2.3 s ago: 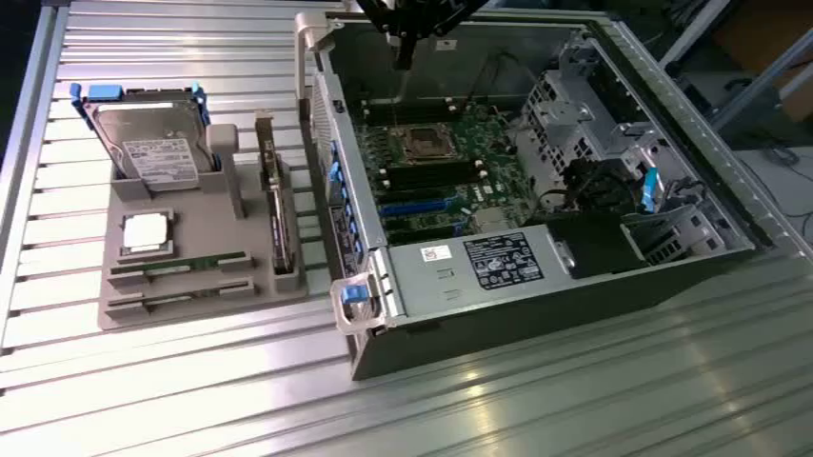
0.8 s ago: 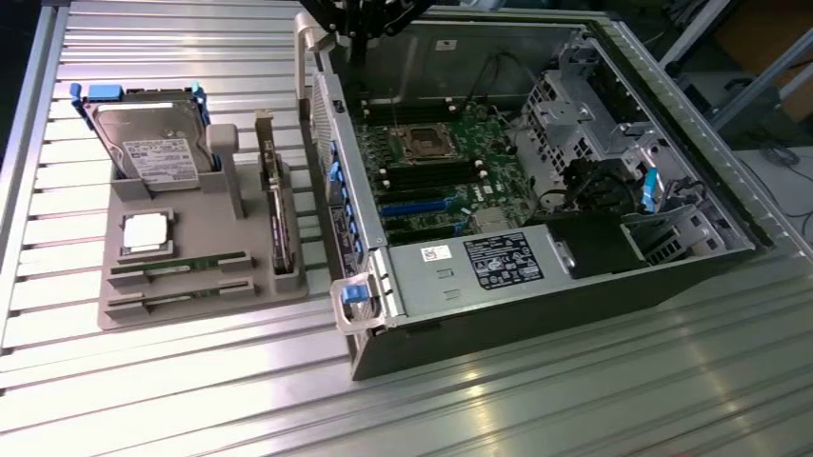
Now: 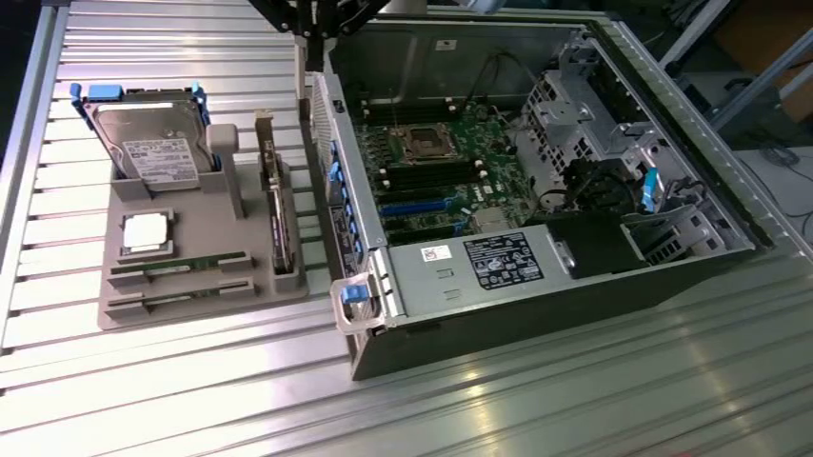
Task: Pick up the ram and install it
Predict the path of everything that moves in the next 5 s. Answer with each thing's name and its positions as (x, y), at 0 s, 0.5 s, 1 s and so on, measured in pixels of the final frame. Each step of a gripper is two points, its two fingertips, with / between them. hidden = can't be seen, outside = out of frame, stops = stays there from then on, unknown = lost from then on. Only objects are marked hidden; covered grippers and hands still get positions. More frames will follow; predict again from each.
gripper: (294, 136)/(293, 136) (272, 136)/(271, 136) (245, 135)/(245, 135) (240, 139)/(240, 139) (234, 149)/(234, 149) (227, 159)/(226, 159) (226, 164)/(225, 164) (227, 175)/(227, 175) (204, 175)/(203, 175) (174, 174)/(173, 174) (166, 179)/(165, 179)

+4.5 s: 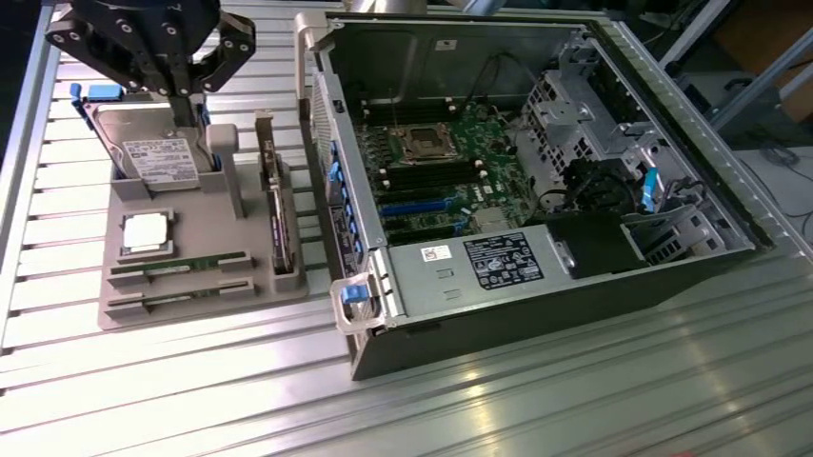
gripper: (174, 174)/(173, 174) (166, 179)/(165, 179) (156, 191)/(155, 190) stops

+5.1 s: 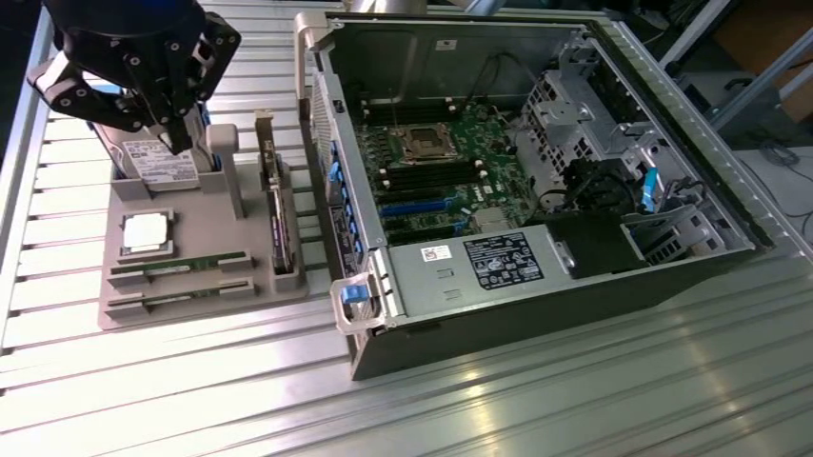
gripper: (151, 191)/(150, 192) (149, 192)/(149, 192) (148, 192)/(148, 192) (147, 193)/(147, 193) (147, 193)/(146, 194) (146, 194)/(145, 195) (146, 196)/(145, 197) (145, 198)/(145, 198) (147, 194)/(143, 202) (151, 187)/(137, 211) (147, 191)/(133, 216)

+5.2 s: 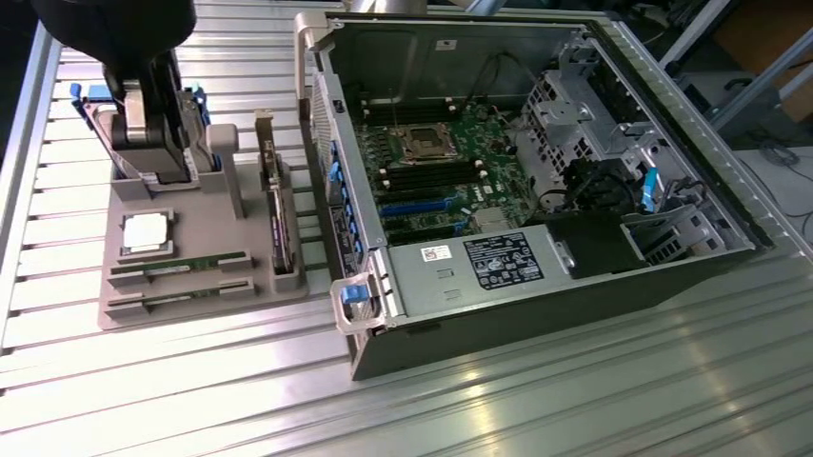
gripper: (149, 195)/(135, 220) (156, 208)/(143, 233) (162, 220)/(150, 244) (166, 228)/(155, 253) (162, 236)/(150, 262) (154, 247)/(142, 274) (153, 250)/(140, 277) (158, 258)/(146, 285) (161, 265)/(150, 291) stops

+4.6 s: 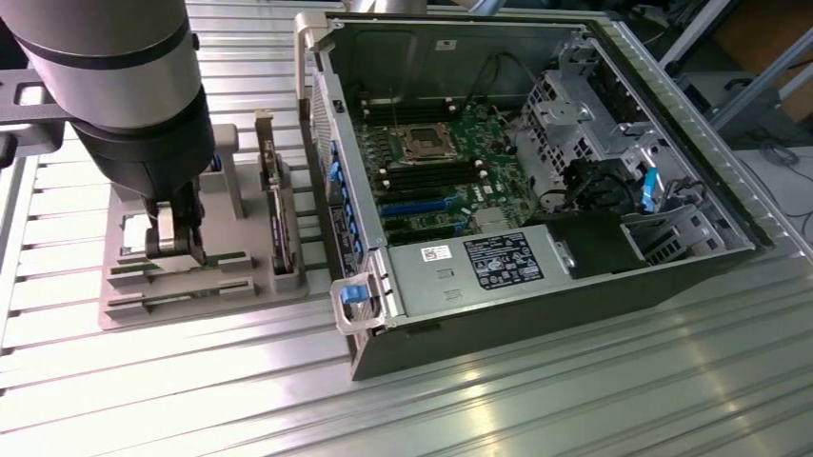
gripper: (164, 263)/(149, 297) (163, 265)/(150, 296) (165, 269)/(152, 299) (170, 278)/(158, 308) (171, 279)/(159, 309) (170, 283)/(161, 306) (170, 289)/(160, 312) (168, 295)/(159, 318) (170, 299)/(161, 322) (172, 303)/(163, 326) (172, 307)/(163, 331)

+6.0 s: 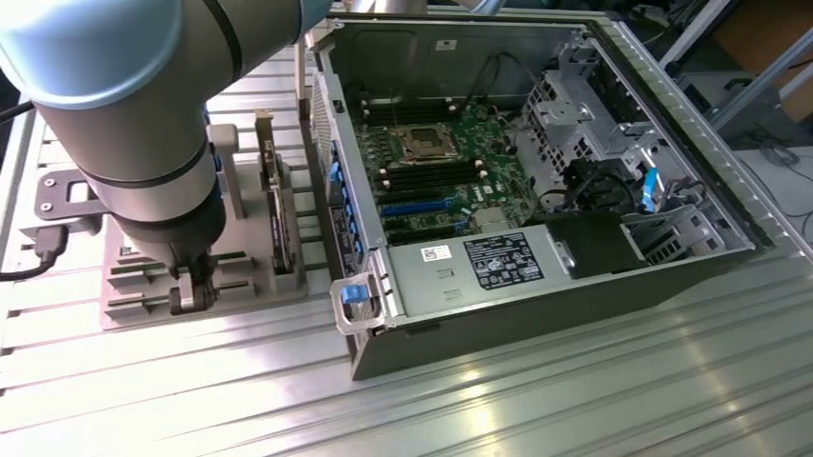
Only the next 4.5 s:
gripper: (176, 318)/(168, 341) (176, 319)/(167, 342) (175, 321)/(167, 340) (173, 325)/(167, 342) (174, 326)/(167, 342) (172, 329)/(169, 339) stops

